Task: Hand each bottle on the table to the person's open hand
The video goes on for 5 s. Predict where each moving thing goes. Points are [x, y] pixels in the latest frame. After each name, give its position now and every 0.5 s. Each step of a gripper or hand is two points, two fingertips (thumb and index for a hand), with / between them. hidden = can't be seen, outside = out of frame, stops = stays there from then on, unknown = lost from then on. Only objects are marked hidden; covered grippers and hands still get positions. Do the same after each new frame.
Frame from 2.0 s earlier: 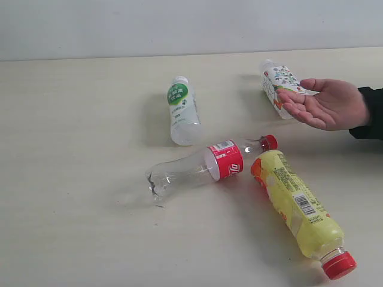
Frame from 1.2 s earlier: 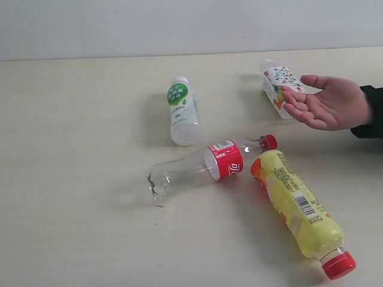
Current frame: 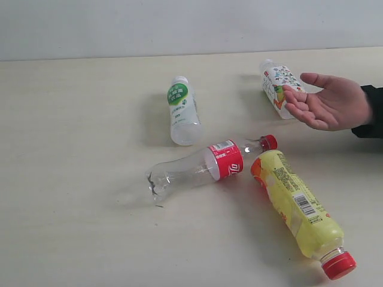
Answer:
person's hand: [300, 77]/[282, 87] [299, 77]/[281, 88] [297, 83]/[278, 90] [297, 84]/[277, 91] [297, 83]/[278, 90] [296, 82]/[277, 91] stops
robot's left gripper: outside outside outside [44, 142]/[44, 142] [140, 166]/[142, 170] [180, 141]/[204, 178] [187, 147]/[211, 182] [185, 149]/[206, 184] [181, 163]/[202, 198] [182, 165]/[201, 199] [185, 173]/[196, 193]

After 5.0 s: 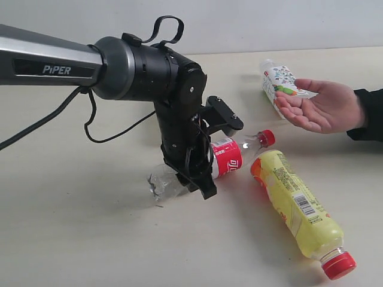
clear cola bottle with red label: [209, 164] [206, 166] [206, 151] [253, 115] [299, 79] [295, 68] [279, 63] [314, 83] [311, 99] [315, 100] [314, 104]
person's hand: [294, 83]/[275, 93] [294, 83]/[275, 93] [294, 83]/[274, 94] [294, 84]/[273, 96] [294, 84]/[272, 97] [294, 85]/[273, 98] [293, 85]/[274, 99] [294, 87]/[274, 104] [297, 88]/[278, 106] [299, 88]/[279, 108] [308, 75]/[279, 106]
robot's left gripper: [185, 173]/[196, 193] [183, 174]/[195, 194] [182, 163]/[195, 183] [186, 153]/[205, 170] [286, 123]/[318, 117] [344, 72]/[379, 57] [259, 81]/[290, 79] [304, 104]/[334, 95] [305, 123]/[331, 111] [309, 125]/[337, 111] [301, 128]/[348, 105]

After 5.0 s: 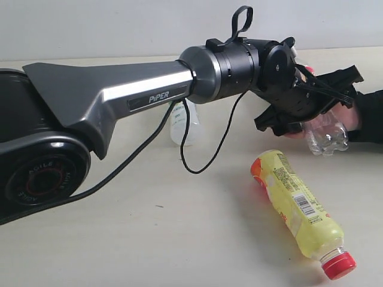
person's hand: [308, 75]/[279, 106] [308, 75]/[278, 104] [311, 81]/[275, 103] outside outside [315, 56]/[308, 63] [300, 72]/[286, 79] [286, 87]/[263, 94] [285, 88]/[262, 96] stops
robot's left gripper: [301, 128]/[348, 105] [304, 119]/[359, 98] [277, 116]/[336, 103] [274, 91]/[306, 93] [234, 75]/[235, 75] [163, 83]/[164, 83] [182, 91]/[186, 91] [170, 96]/[226, 90] [165, 110]/[215, 107] [164, 124]/[212, 121] [172, 124]/[202, 122]

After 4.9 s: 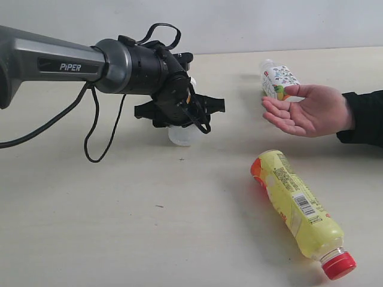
white bottle with green label: [185, 112] [183, 113] [202, 88] [252, 70] [280, 74] [291, 84] [300, 95] [306, 104] [305, 105] [311, 104] [340, 98]
person's hand: [284, 90]/[262, 98] [284, 91]/[262, 100] [283, 91]/[261, 101] [283, 91]/[261, 102] [284, 91]/[260, 103] [286, 92]/[261, 105] [287, 92]/[262, 107] [290, 92]/[263, 109] [295, 90]/[262, 111] [310, 85]/[279, 94] [331, 76]/[308, 86]
robot's left gripper: [173, 124]/[202, 122] [170, 124]/[200, 123] [182, 98]/[215, 97] [231, 87]/[270, 81] [267, 86]/[308, 71] [277, 108]/[317, 103] [285, 116]/[322, 109] [285, 117]/[335, 106] [276, 107]/[339, 100] [271, 87]/[340, 94] [266, 63]/[339, 82]

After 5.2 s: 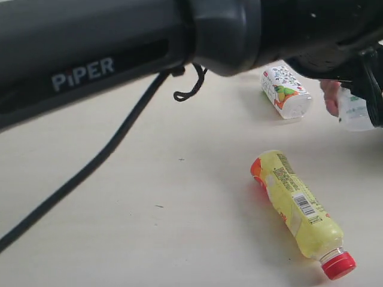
person's hand: [341, 72]/[321, 83] outside outside [293, 98]/[271, 100] [288, 102]/[266, 103] [289, 101]/[267, 102] [288, 100]/[268, 101] [289, 99]/[271, 97] [290, 102]/[271, 103] [289, 103]/[270, 106] [288, 104]/[267, 109]
robot's left gripper: [272, 52]/[346, 82] [281, 15]/[359, 46] [319, 38]/[320, 38] [325, 51]/[326, 52] [318, 19]/[319, 19] [176, 110]/[177, 110] [62, 147]/[62, 148] outside stops
robot's right gripper: outside outside outside outside outside outside outside outside outside outside [306, 147]/[307, 147]

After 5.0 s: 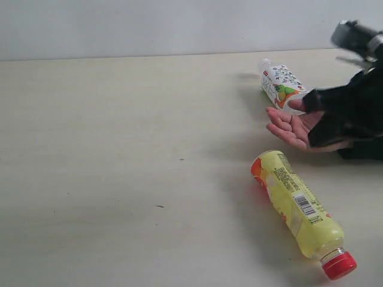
yellow bottle with red cap: [300, 210] [300, 210] [300, 210] [300, 210] [300, 208] [299, 204] [316, 59] [309, 101] [310, 117] [311, 116] [317, 112]
person's hand: [288, 104]/[267, 109] [288, 104]/[267, 109] [288, 104]/[268, 110] [288, 104]/[267, 110] [287, 104]/[267, 110] [287, 104]/[266, 110] [287, 105]/[265, 112] [287, 106]/[265, 112] [289, 107]/[268, 117] [291, 105]/[271, 115] [299, 99]/[280, 106]
robot's right gripper: [312, 138]/[312, 138] [274, 210]/[302, 196] [273, 197]/[309, 176] [283, 214]/[320, 194] [285, 233]/[319, 215] [284, 226]/[315, 210] [282, 89]/[324, 77] [292, 119]/[329, 106] [299, 133]/[333, 118] [297, 133]/[337, 115] [301, 116]/[343, 96]

